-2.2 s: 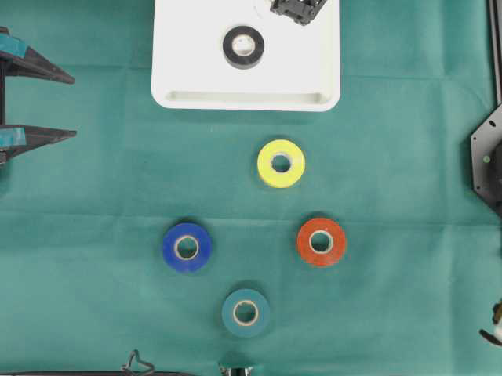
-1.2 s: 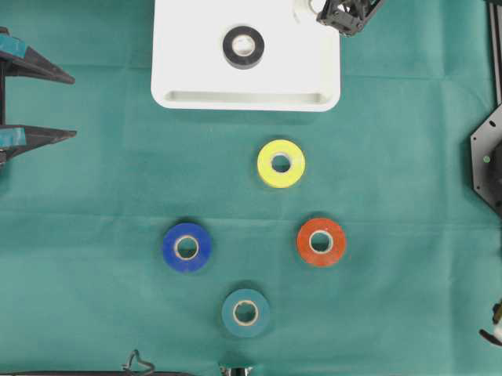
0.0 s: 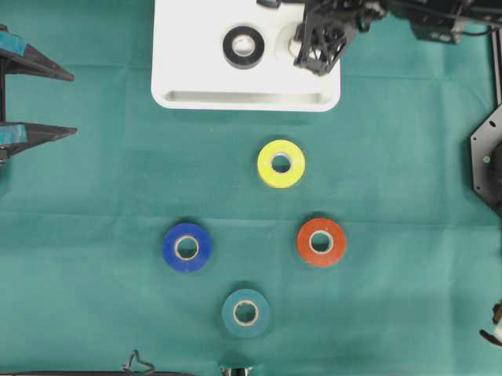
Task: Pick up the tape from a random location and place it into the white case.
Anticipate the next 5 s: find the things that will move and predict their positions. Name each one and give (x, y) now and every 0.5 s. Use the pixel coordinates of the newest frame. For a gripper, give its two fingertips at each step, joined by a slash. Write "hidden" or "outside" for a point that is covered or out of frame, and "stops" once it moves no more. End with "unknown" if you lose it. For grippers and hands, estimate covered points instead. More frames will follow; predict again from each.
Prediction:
white tape roll: (297, 45) (292, 51) (293, 54) (291, 57) (290, 57) (290, 57) (290, 57) (290, 57) (290, 57) hidden (290, 57)
robot's right gripper: (295, 38)/(303, 22) (289, 42)/(297, 26) (291, 44)/(299, 28) (285, 57)/(305, 13) (288, 57)/(308, 13) (303, 27)/outside (310, 11)/outside (301, 25)/outside (276, 123)/(286, 65) (276, 126)/(286, 68) (320, 119)/(330, 55)

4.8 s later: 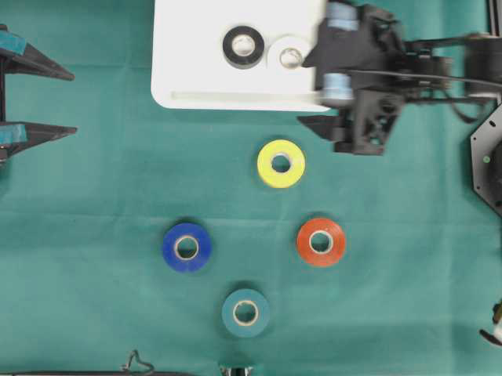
robot's left gripper: (75, 75)/(76, 137) (75, 75)/(76, 137) (75, 75)/(76, 137) (75, 76)/(76, 137) (75, 76)/(76, 137) (75, 84)/(75, 144) (79, 120)/(67, 183) (80, 120)/(68, 182) (113, 125)/(103, 187) (214, 134)/(206, 196) (293, 124)/(285, 190)
robot's right gripper: (295, 123)/(304, 61) (343, 130)/(350, 68) (352, 148)/(355, 91) (352, 148)/(355, 91) (352, 148)/(355, 91) (352, 148)/(355, 91) (352, 148)/(355, 91) (352, 148)/(355, 91) (350, 149)/(353, 92) stops

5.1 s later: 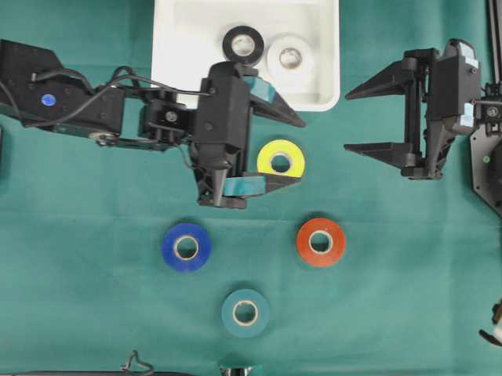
robot's left gripper: (302, 122)/(295, 187) (307, 119)/(300, 183) (306, 130)/(297, 192) (307, 137)/(297, 198) (301, 139)/(292, 199) (300, 142)/(291, 201) (289, 149)/(282, 202) (286, 159)/(280, 208) (283, 157)/(278, 205) (279, 175)/(278, 186) (279, 175)/(278, 186)

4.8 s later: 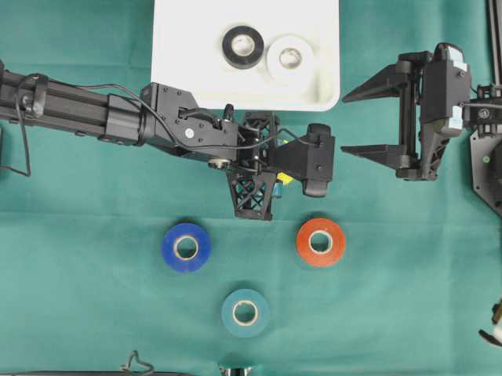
yellow tape roll: (278, 162) (278, 162) (277, 159) (262, 142) (251, 131) (244, 129) (237, 128) (210, 121) (194, 100) (193, 39) (193, 4)
robot's left gripper: (279, 175)/(278, 186) (279, 175)/(278, 186) (280, 171)/(279, 183) (274, 150)/(273, 164) (269, 134)/(267, 149) (269, 133)/(267, 149) (267, 133)/(265, 149) (207, 131)/(205, 146) (190, 125)/(188, 140) (196, 52)/(198, 67) (198, 6)/(202, 20)

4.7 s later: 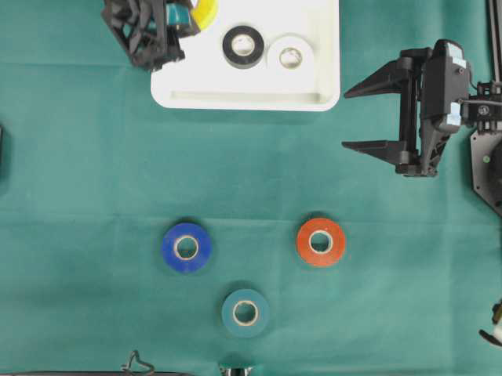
yellow tape roll: (191, 5) (194, 2) (198, 4) (204, 21) (203, 34) (202, 41) (203, 47) (195, 49) stops
robot's left gripper: (195, 15)/(198, 29) (199, 5)/(202, 19) (204, 7)/(208, 21) (213, 37)/(216, 49) (210, 44)/(213, 55) (205, 48)/(209, 58) (208, 32)/(221, 78) (208, 31)/(223, 79) (209, 6)/(225, 60) outside/(220, 40) (219, 43)/(224, 104)

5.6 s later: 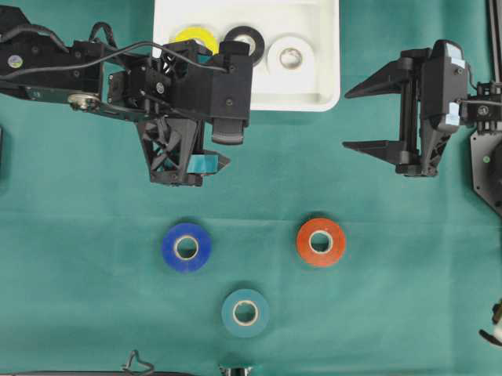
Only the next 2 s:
robot's left gripper: (231, 106)/(225, 169) (211, 100)/(205, 165) (160, 88)/(153, 157) (131, 88)/(125, 157) unknown

